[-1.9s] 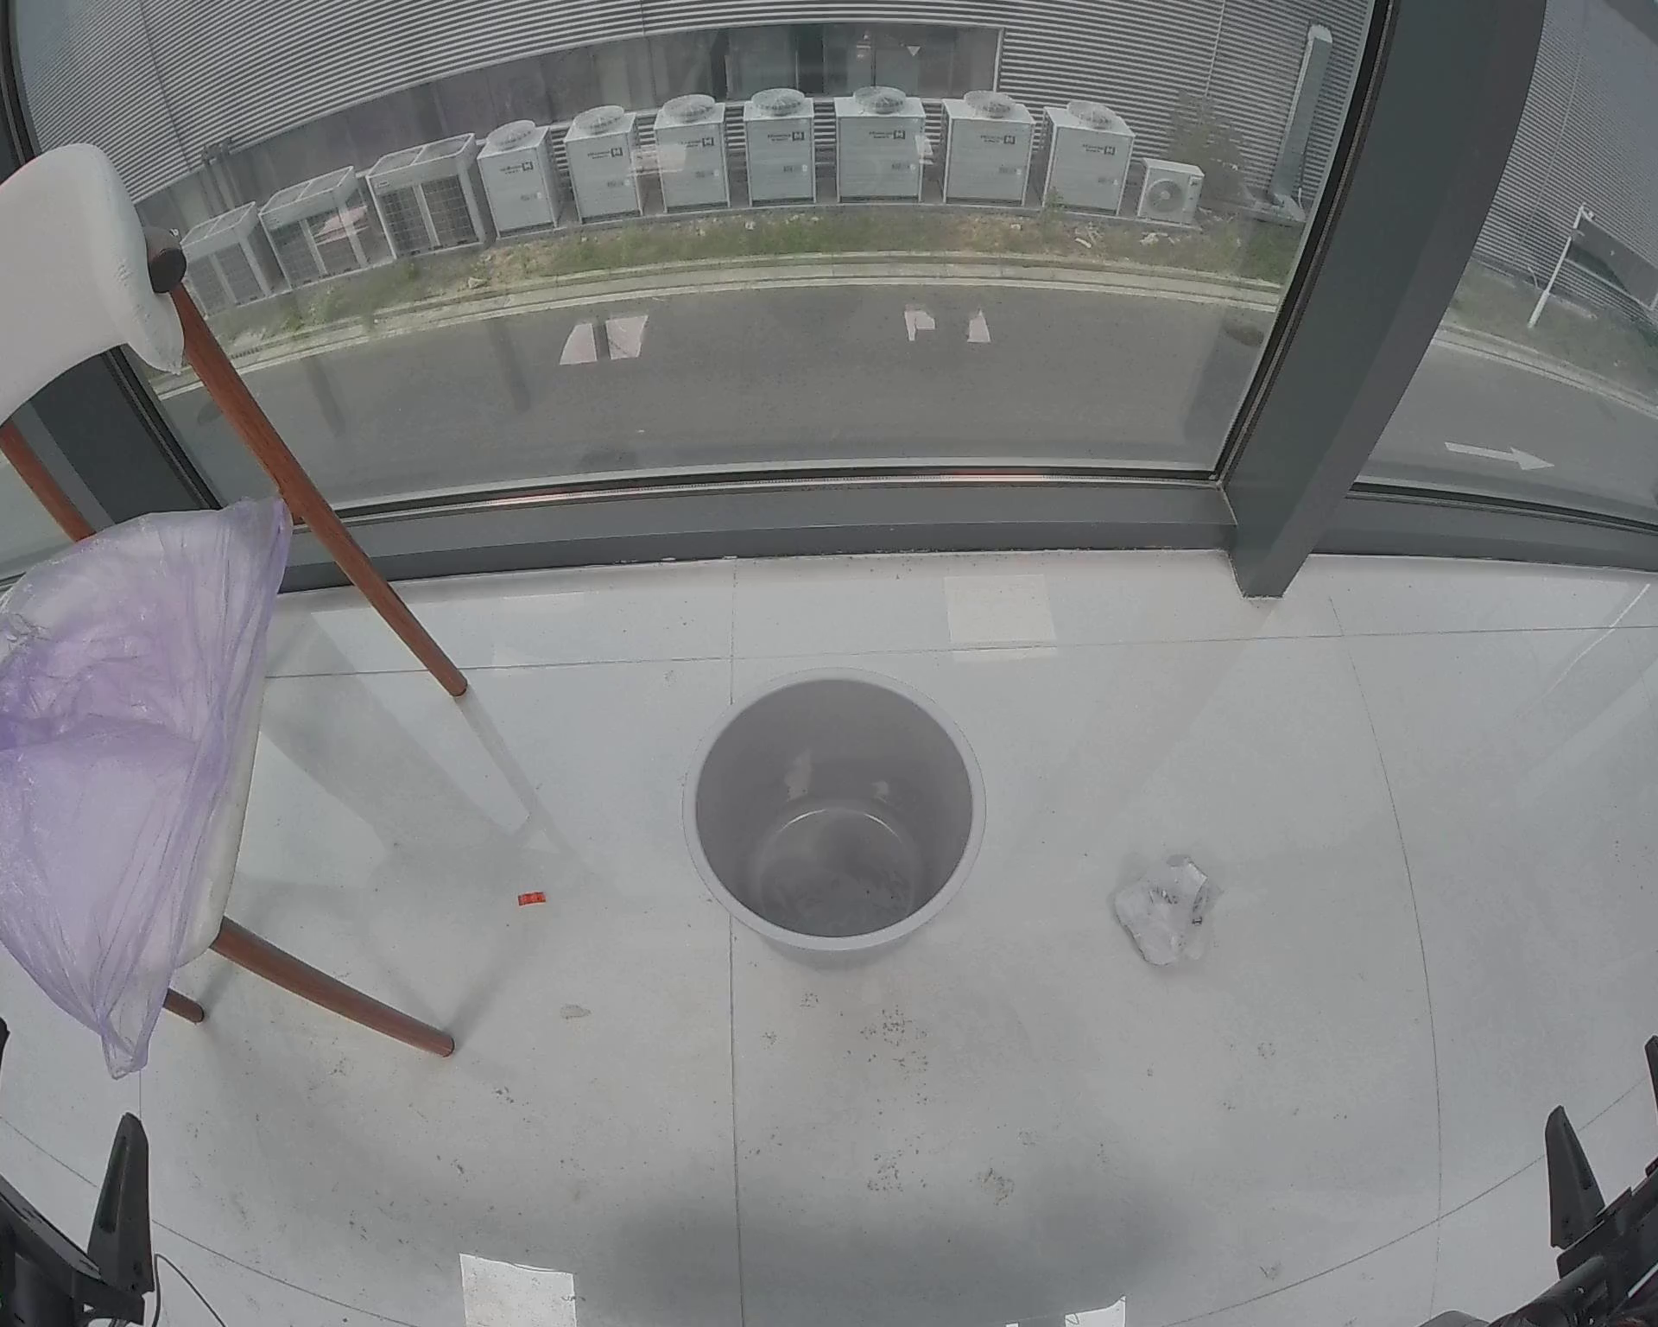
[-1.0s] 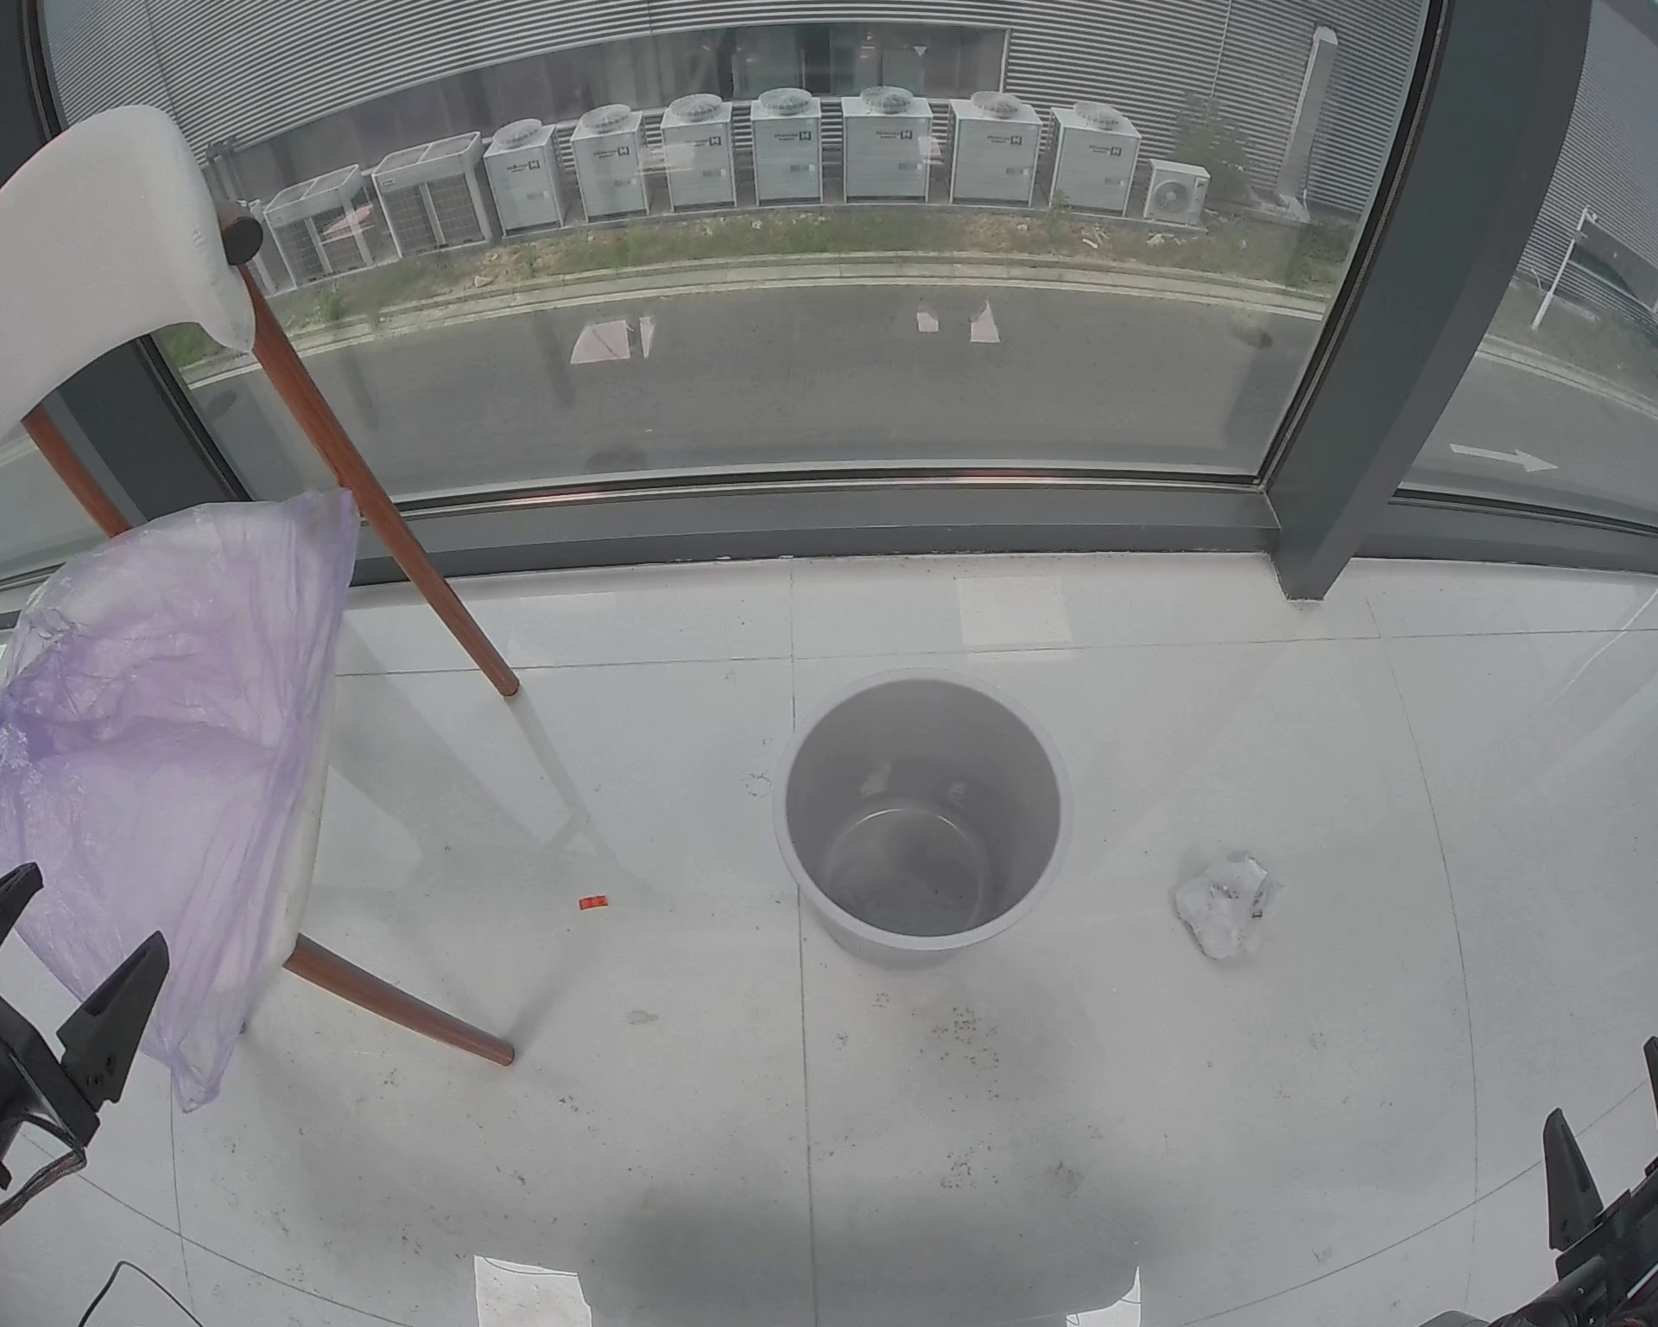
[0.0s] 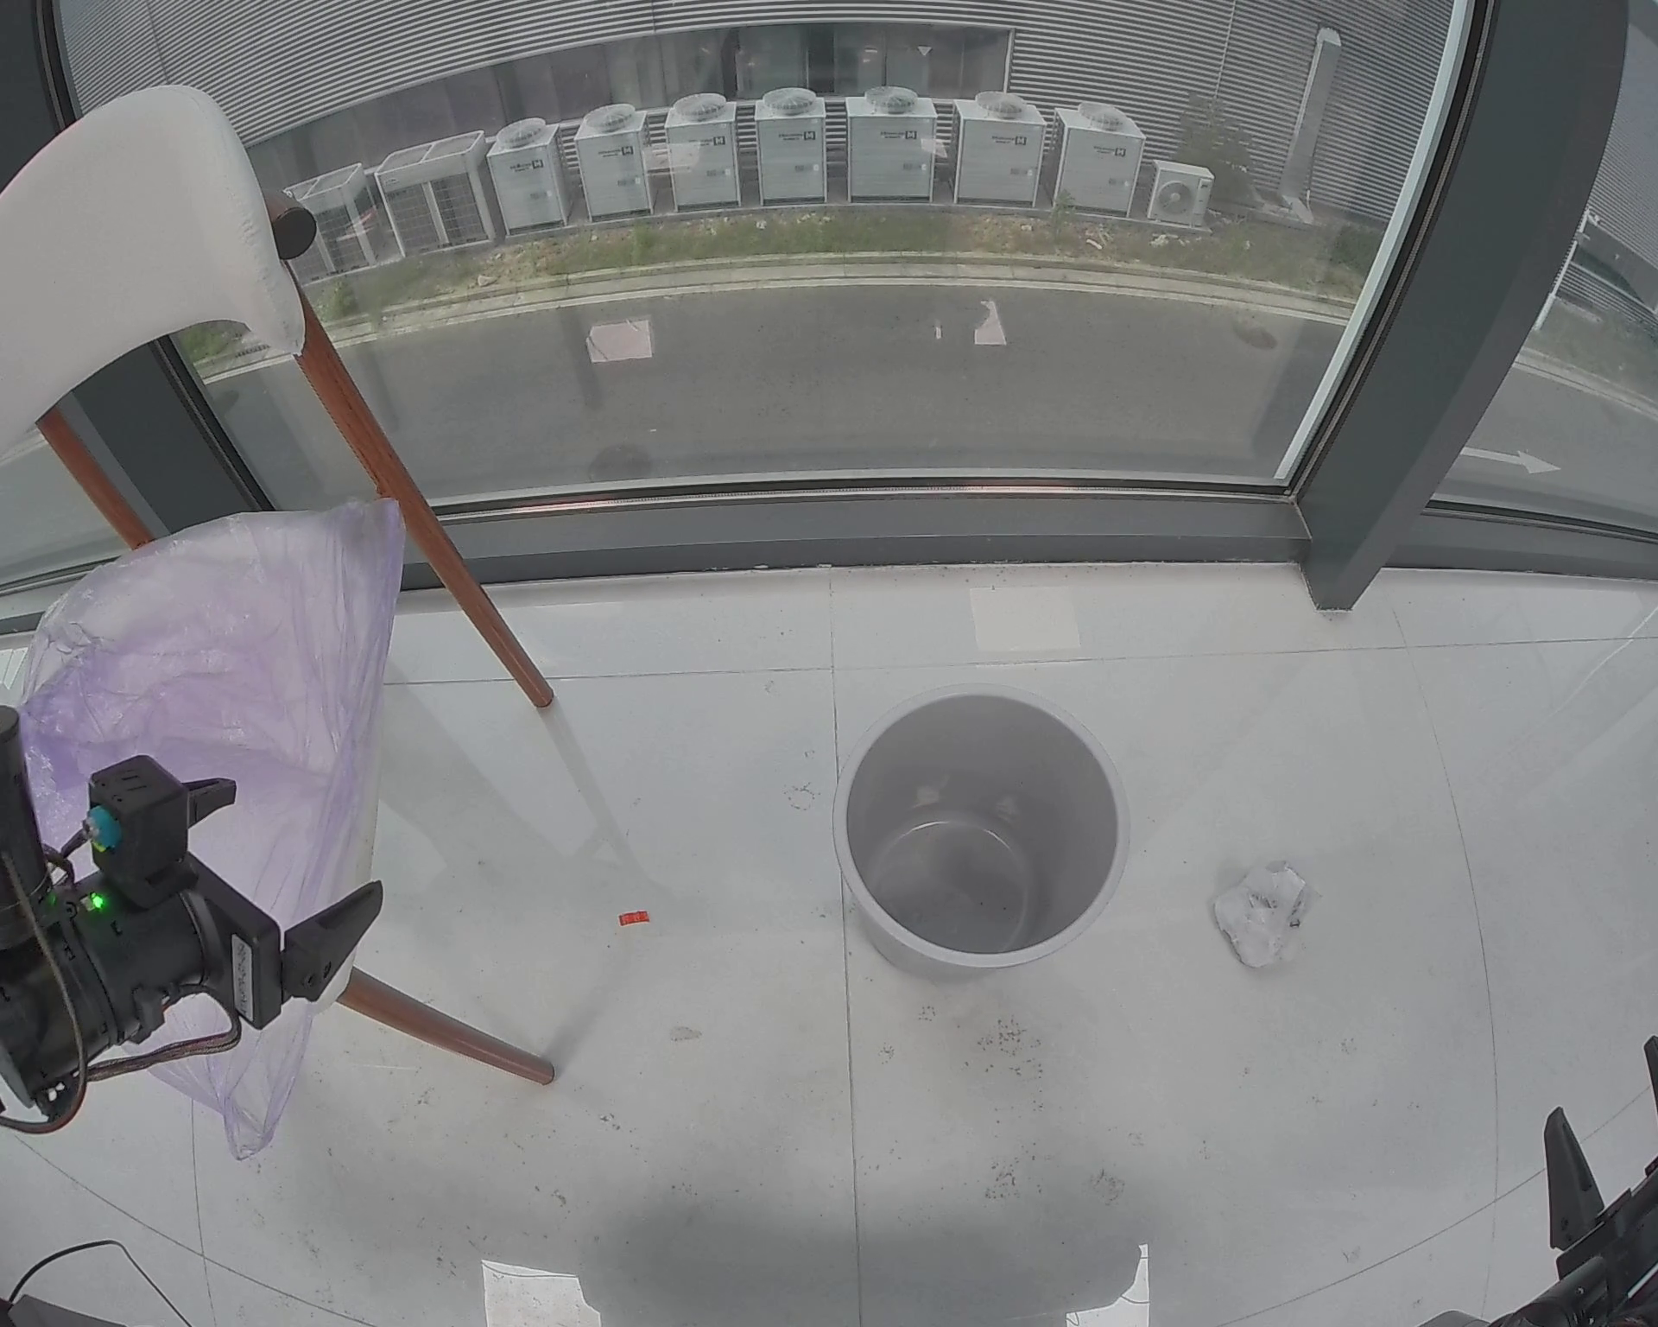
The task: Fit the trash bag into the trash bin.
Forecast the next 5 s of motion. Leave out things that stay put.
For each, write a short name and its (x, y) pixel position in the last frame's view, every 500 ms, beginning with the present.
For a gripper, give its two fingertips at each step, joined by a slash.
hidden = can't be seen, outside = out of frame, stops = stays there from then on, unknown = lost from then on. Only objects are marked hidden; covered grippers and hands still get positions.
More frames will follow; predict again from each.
purple plastic trash bag: (207, 772) (207, 772) (207, 772) (218, 793) (278, 776) (339, 759) (475, 717) (683, 711) (775, 736) (829, 750) (810, 735)
robot's left gripper: (238, 795)/(376, 891) (278, 778)/(410, 866) (279, 774)/(401, 859) (337, 817)/(343, 822) (340, 773)/(347, 776) (410, 612)/(415, 613) (648, 545)/(654, 545) (815, 520)/(822, 520) (880, 567)/(886, 567) (935, 618)/(942, 618) (758, 665)/(765, 665)

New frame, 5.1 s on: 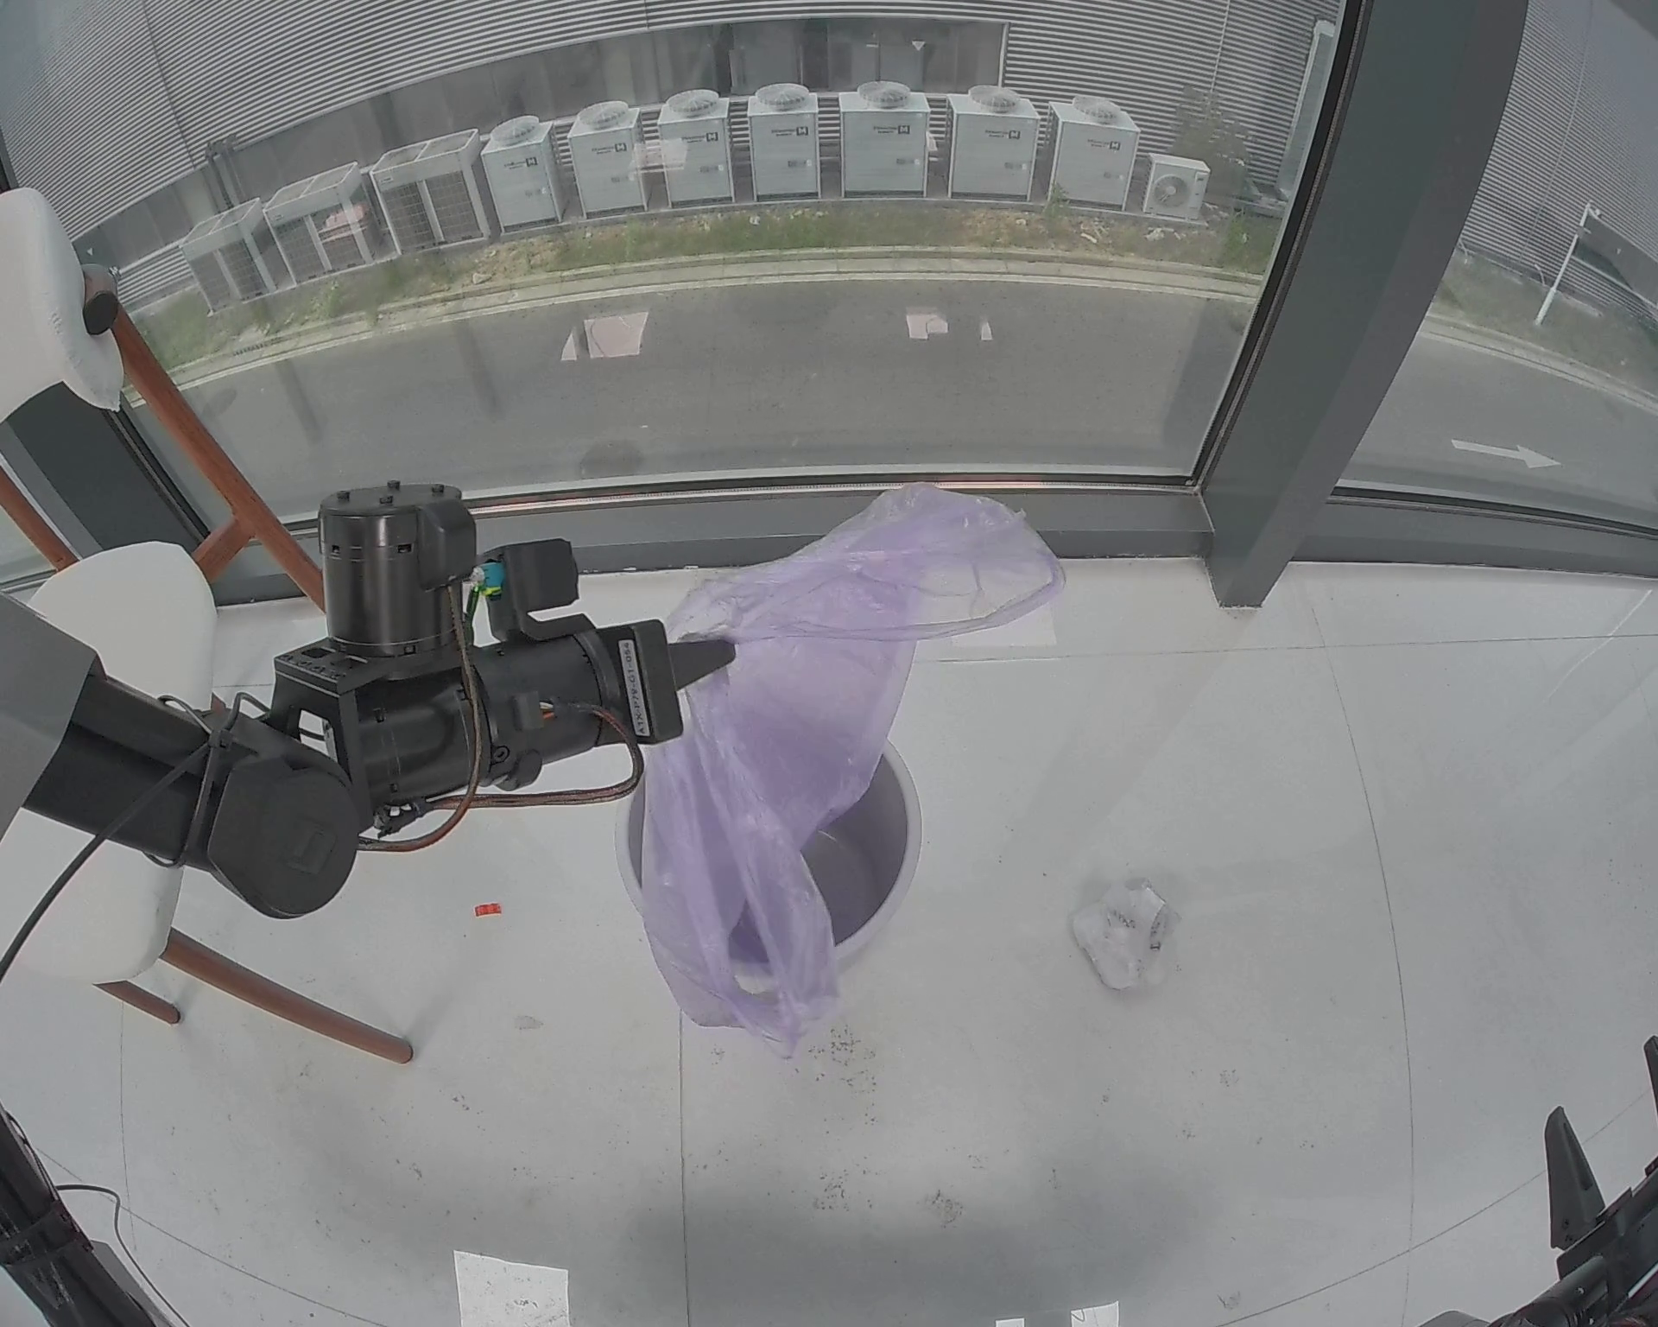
purple plastic trash bag: (803, 731) (793, 741) (790, 798) (790, 902) (794, 927) (798, 951) (803, 941) (803, 941) (808, 946) (816, 951) (823, 953)
robot's left gripper: (722, 652)/(728, 651) (710, 645)/(716, 645) (701, 691)/(706, 691) (678, 844)/(684, 846) (686, 914)/(692, 917) (692, 931)/(699, 933) (699, 919)/(706, 921) (707, 927)/(714, 930) (725, 943)/(731, 945) (764, 977)/(771, 980) (731, 904)/(863, 951)
robot's right gripper: (1559, 1110)/(1648, 1049) (1558, 1111)/(1648, 1049) (1559, 1110)/(1649, 1049) (1615, 1066)/outside (1544, 1033)/(1529, 1028) (1236, 966)/(1280, 1023) (975, 985)/(1083, 1039) (852, 913)/(975, 976) (829, 816)/(927, 896) (896, 850)/(901, 854) (941, 859)/(947, 861)

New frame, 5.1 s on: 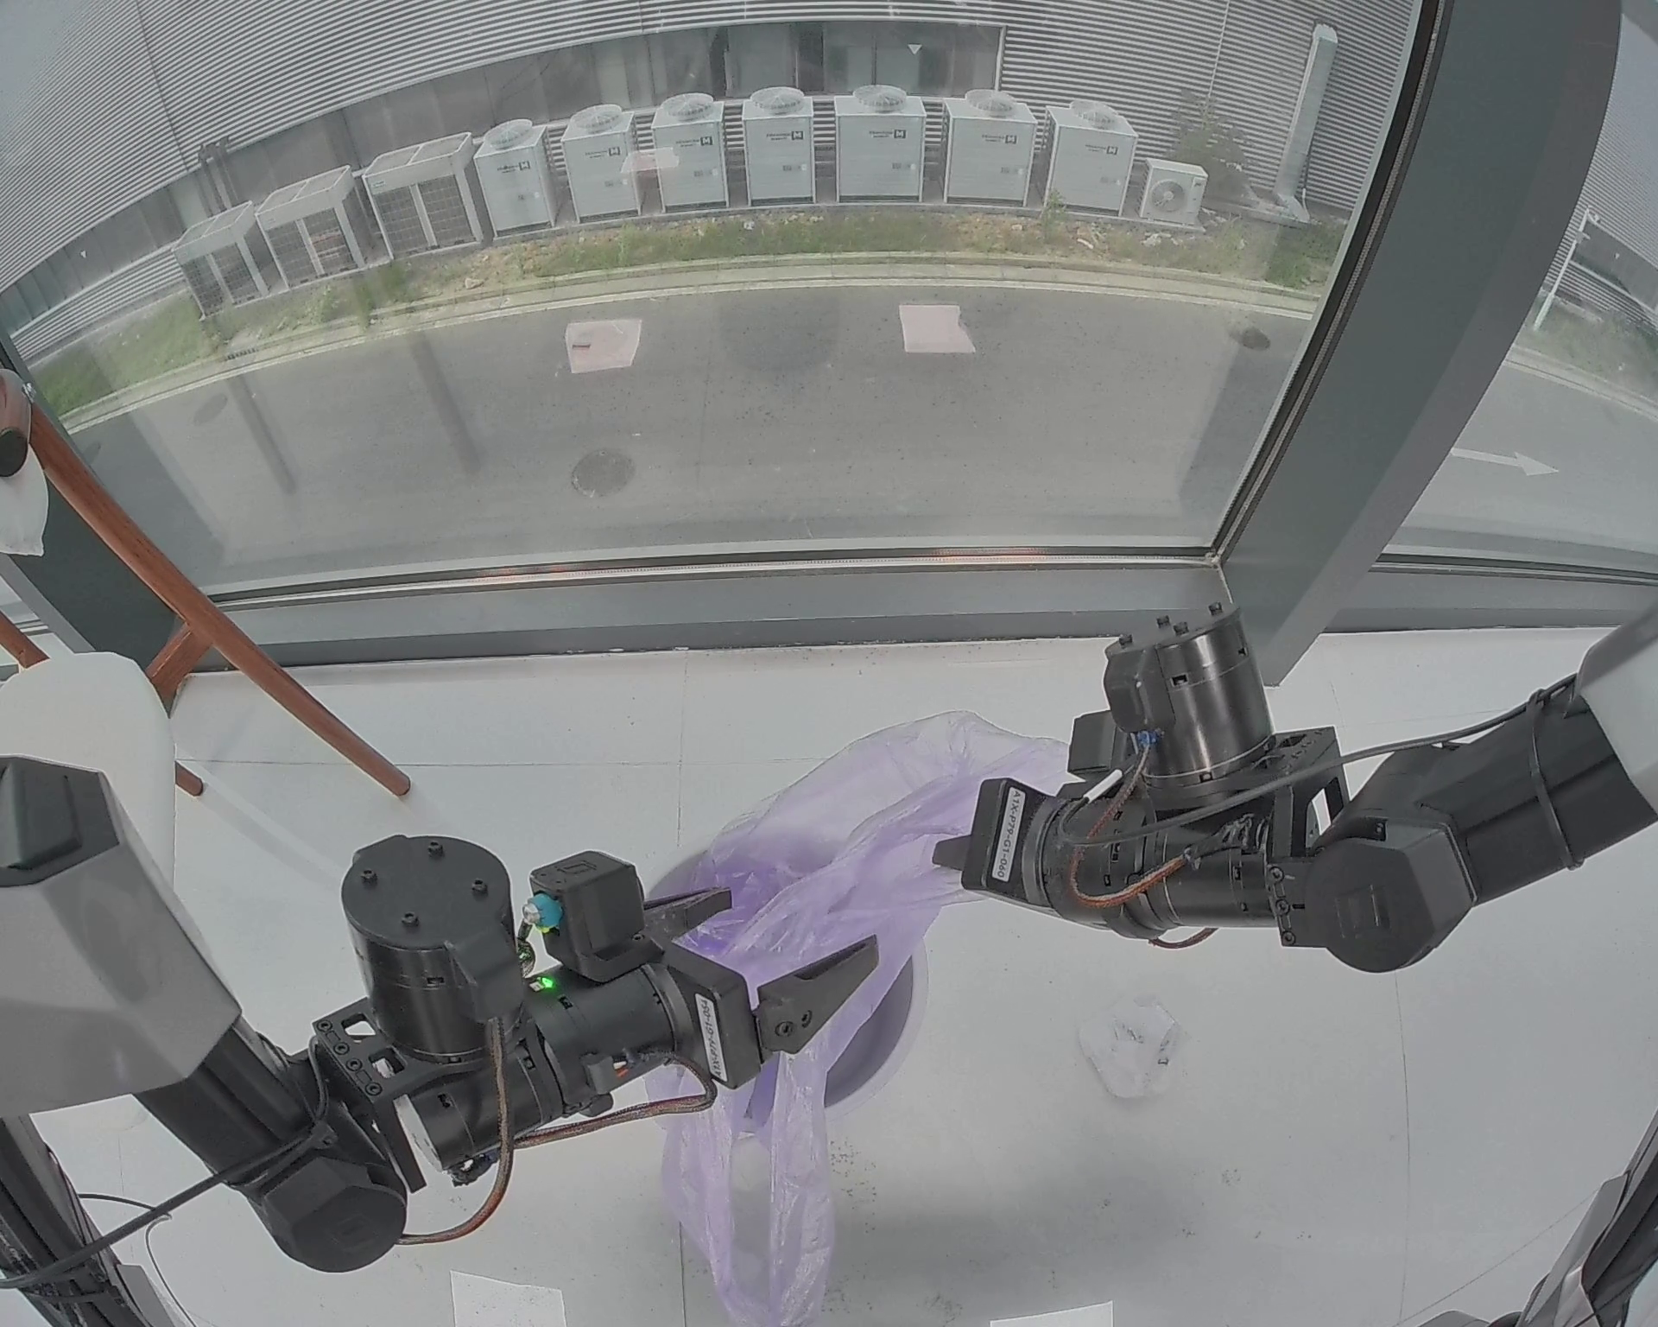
purple plastic trash bag: (824, 954) (824, 964) (828, 962) (825, 969) (820, 978) (811, 975) (788, 925) (772, 897) (772, 897) (764, 917) (760, 933)
robot's left gripper: (727, 899)/(867, 947) (715, 896)/(855, 930) (634, 952)/(771, 989) (663, 952)/(760, 977) (686, 998)/(692, 999) (571, 954)/(577, 955) (567, 868)/(573, 867) (547, 830)/(552, 829) (516, 794)/(521, 792) (507, 840)/(511, 838) (498, 871)/(503, 870)
robot's right gripper: (940, 858)/(946, 860) (947, 889)/(953, 891) (959, 884)/(965, 885) (955, 886)/(961, 888) (984, 952)/(989, 952) (1041, 962)/(1046, 961) (999, 879)/(1003, 878) (993, 844)/(997, 844) (981, 842)/(985, 843) (967, 883)/(971, 883) (967, 929)/(984, 927)

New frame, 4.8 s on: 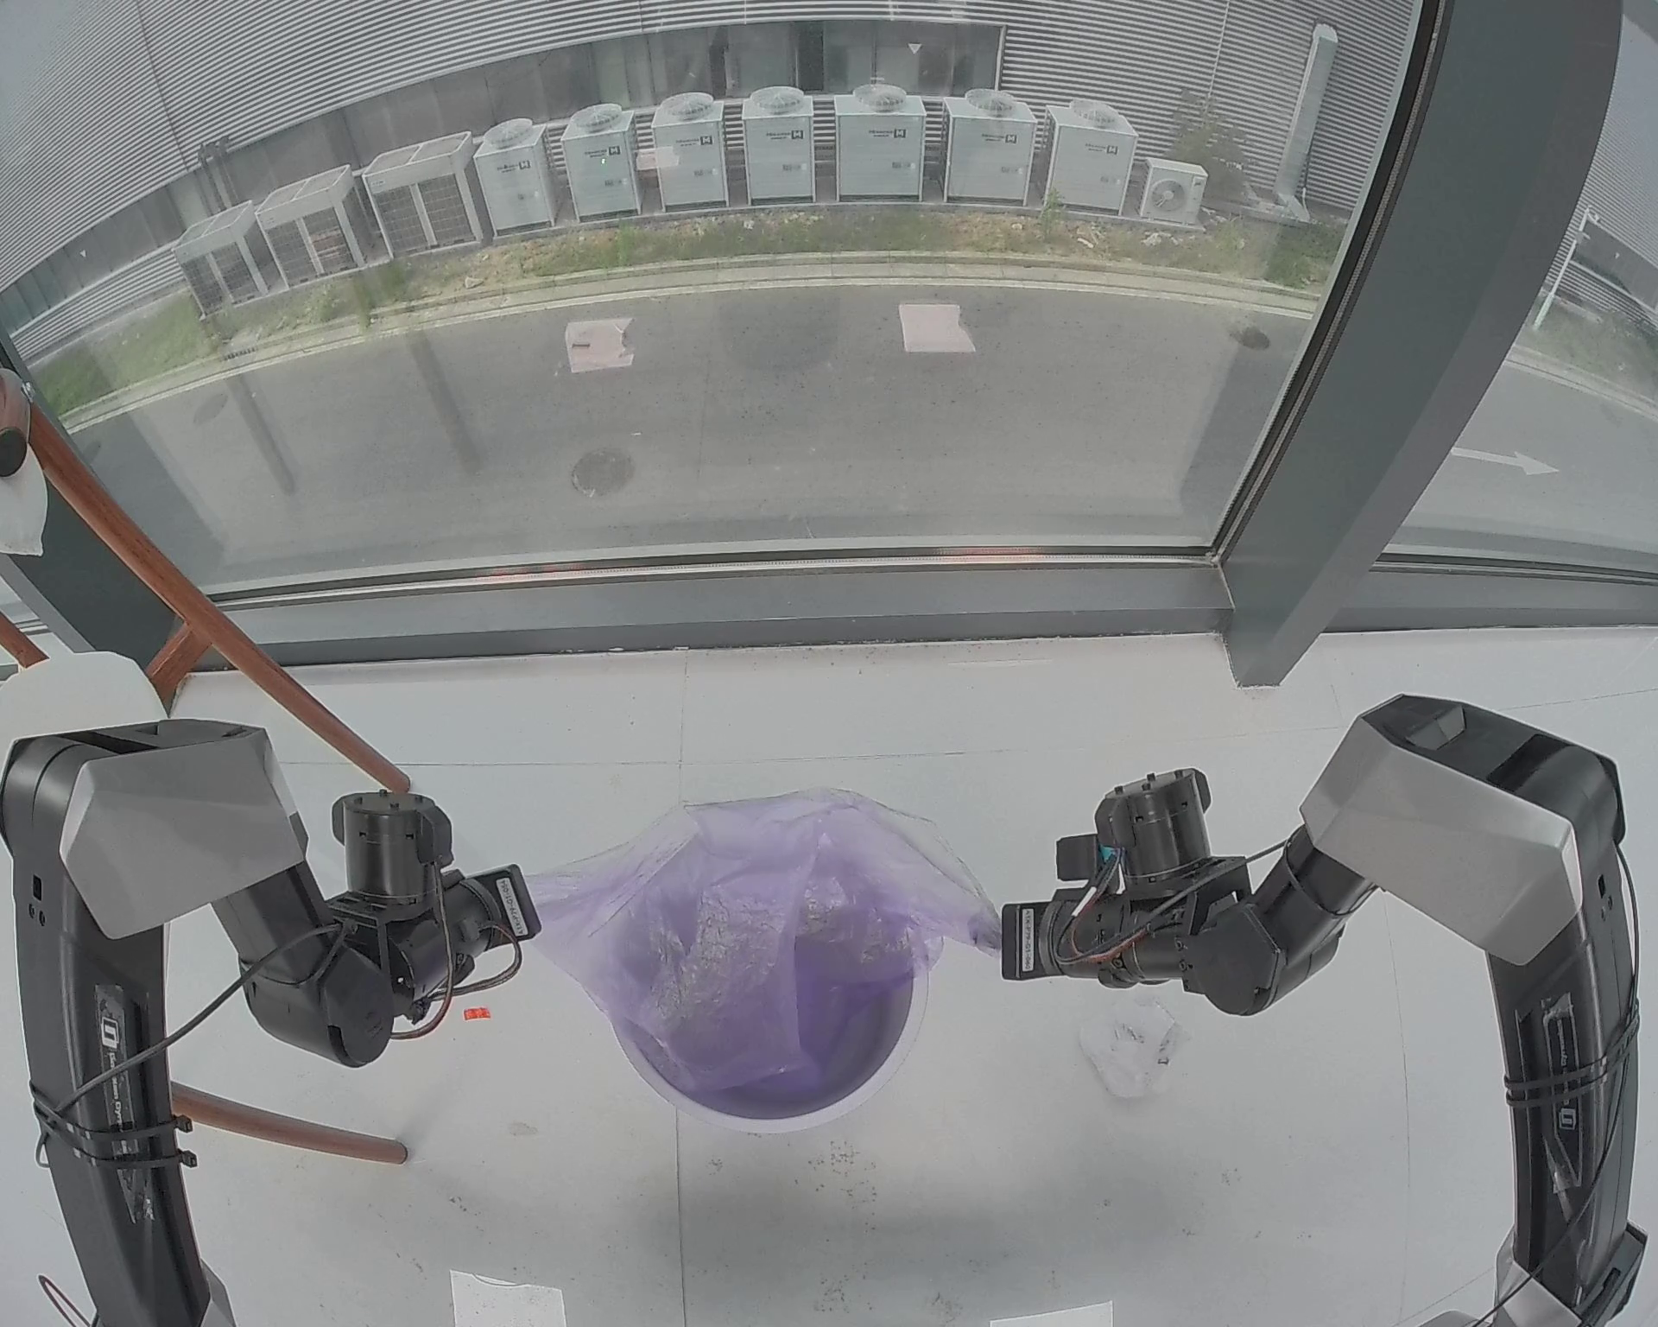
purple plastic trash bag: (764, 933) (754, 933) (760, 933) (764, 933) (764, 933) (771, 935) (770, 934) (762, 939) (761, 964) (755, 974) (745, 968)
robot's left gripper: (505, 889)/(510, 888) (494, 885)/(499, 884) (515, 877)/(520, 876) (531, 867)/(537, 866) (582, 842)/(587, 841) (601, 830)/(606, 829) (596, 827)/(602, 826) (543, 826)/(548, 825) (518, 897)/(523, 896) (443, 918)/(544, 901) (422, 855)/(513, 801)
robot's right gripper: (975, 936)/(980, 936) (936, 902)/(1018, 902) (933, 833)/(997, 931) (831, 676)/(895, 830) (752, 755)/(832, 895) (720, 782)/(802, 909) (747, 915)/(762, 933) (876, 1086)/(883, 1089) (836, 1167)/(843, 1167) (842, 1207)/(848, 1207) (830, 1207)/(837, 1207)

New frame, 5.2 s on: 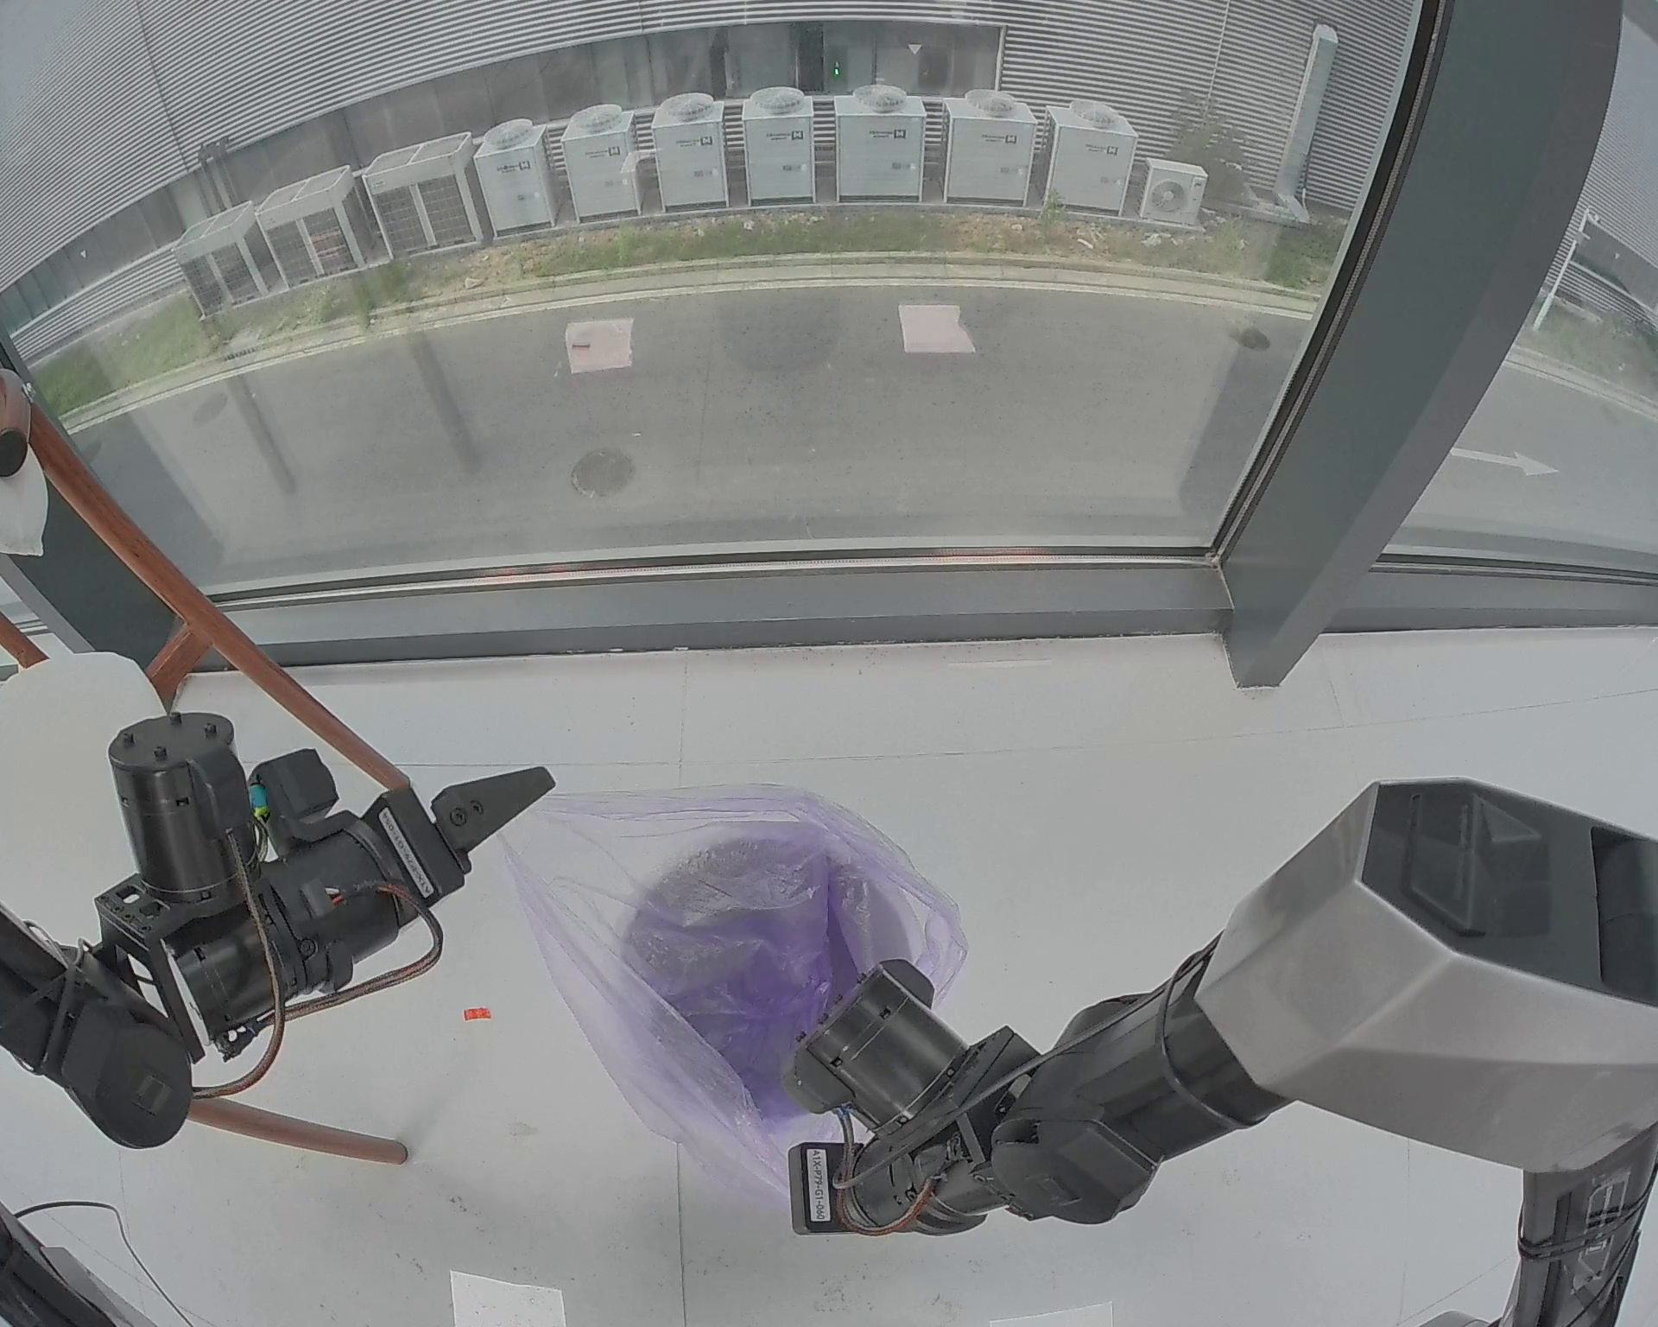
robot's left gripper: (463, 850)/(546, 780) (621, 910)/(727, 855) (645, 1031)/(754, 996) (547, 1095)/(655, 1064) (537, 1130)/(648, 1105) (557, 1046)/(668, 1021) (672, 936)/(778, 888) (683, 1119)/(797, 1084) (590, 1143)/(698, 1105) (518, 1202)/(630, 1177) (529, 1146)/(642, 1117)
robot's right gripper: (822, 1207)/(829, 1206) (820, 1210)/(827, 1210) (791, 1200)/(889, 1200) (854, 1210)/(999, 1209) (811, 1012)/(948, 1055) (904, 821)/(1024, 894) (836, 815)/(962, 884) (838, 865)/(960, 931) (860, 958)/(975, 1009) (896, 977)/(1006, 1020) (829, 918)/(938, 966)

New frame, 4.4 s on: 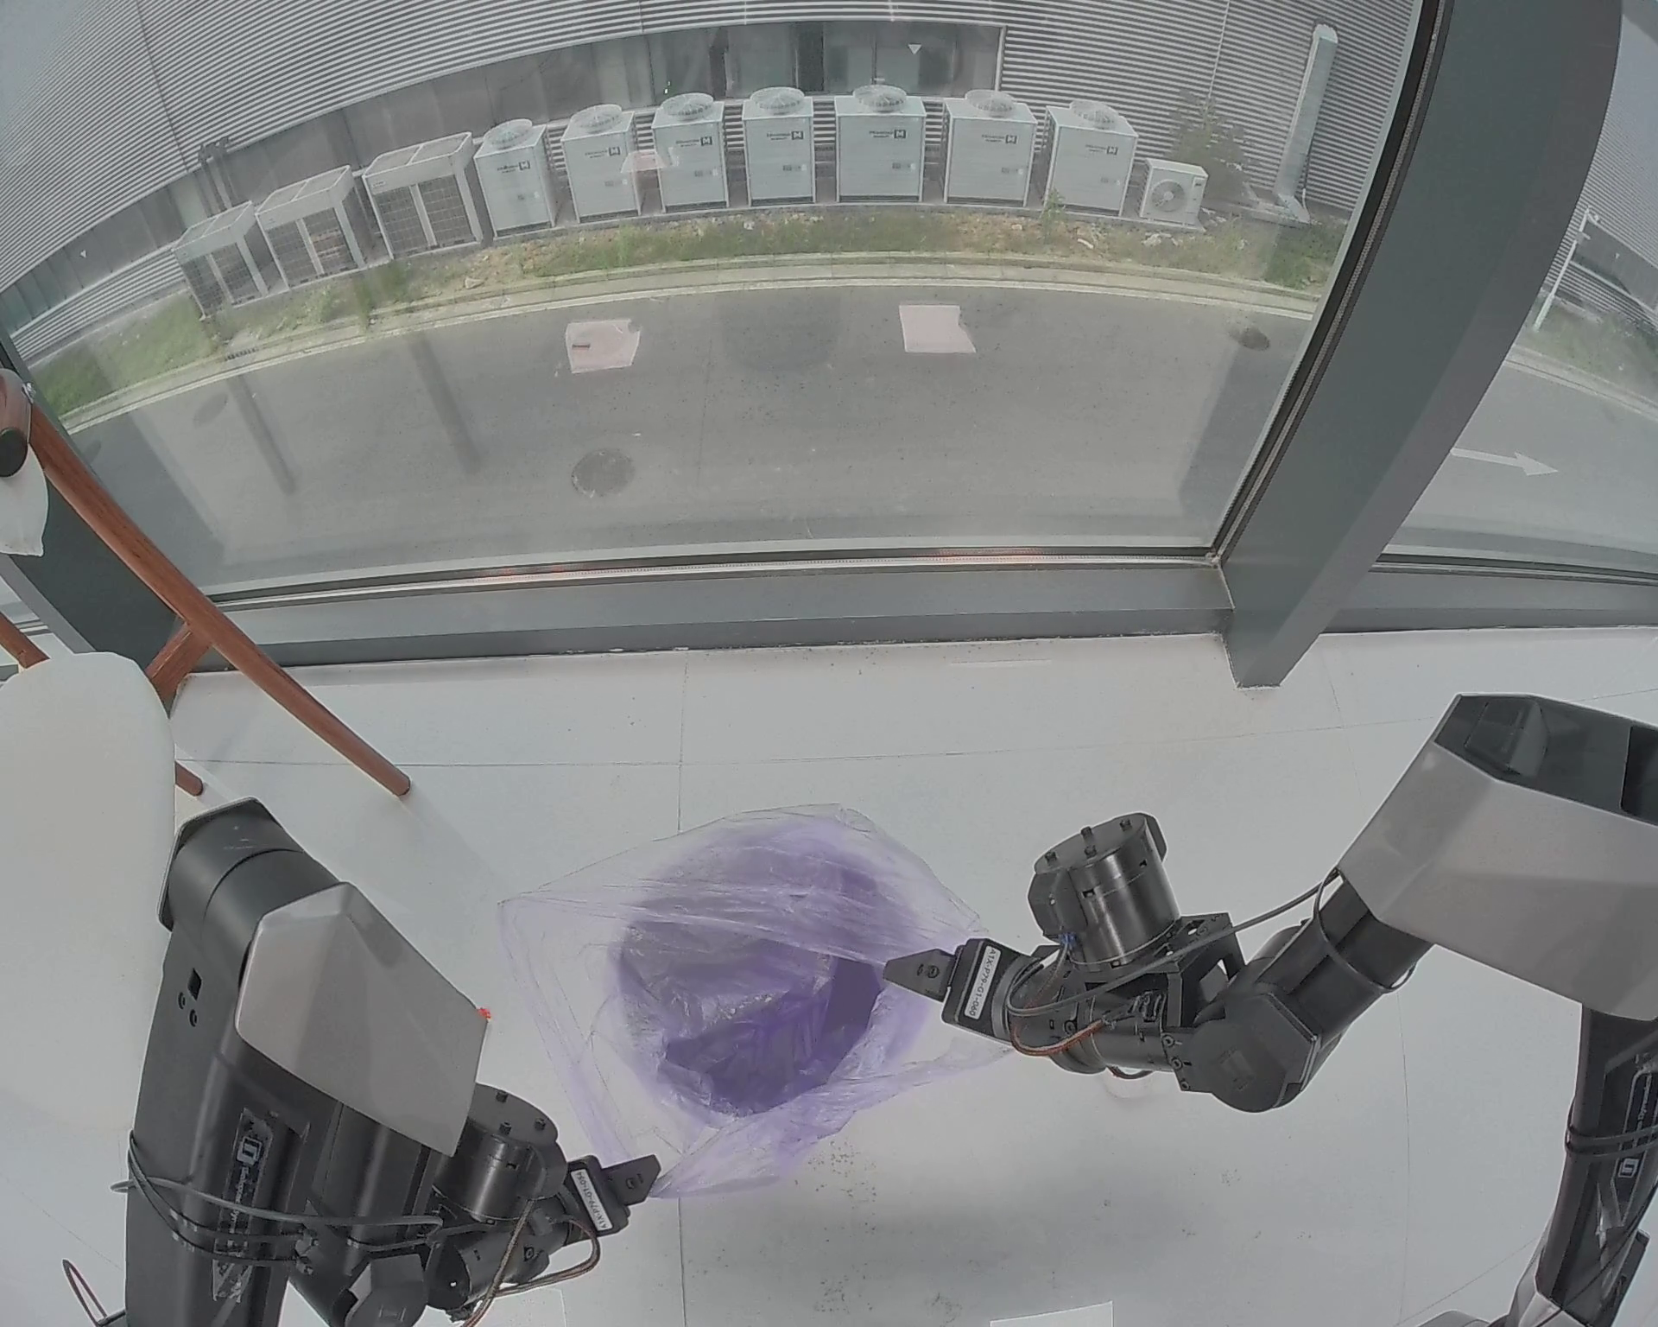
purple plastic trash bag: (746, 990) (750, 991) (754, 993) (746, 1000) (746, 1003) (751, 990) (762, 998) (777, 1000) (780, 1000) (777, 975) (773, 911)
robot's left gripper: (536, 1196)/(646, 1167) (520, 1150)/(632, 1121) (605, 1174)/(732, 1163) (623, 1213)/(756, 1216) (613, 1222)/(747, 1225) (612, 1223)/(744, 1219) (633, 1206)/(767, 1200) (622, 1146)/(761, 1130) (589, 1062)/(717, 1026) (571, 1046)/(694, 1009) (516, 986)/(638, 950)
robot's right gripper: (892, 974)/(1003, 1018) (845, 916)/(953, 966) (775, 892)/(884, 941) (699, 985)/(816, 1018) (712, 885)/(820, 923) (734, 728)/(838, 775) (728, 735)/(830, 789) (821, 723)/(926, 791) (1168, 849)/(1263, 853) (1179, 910)/(1266, 912) (1139, 914)/(1224, 918)

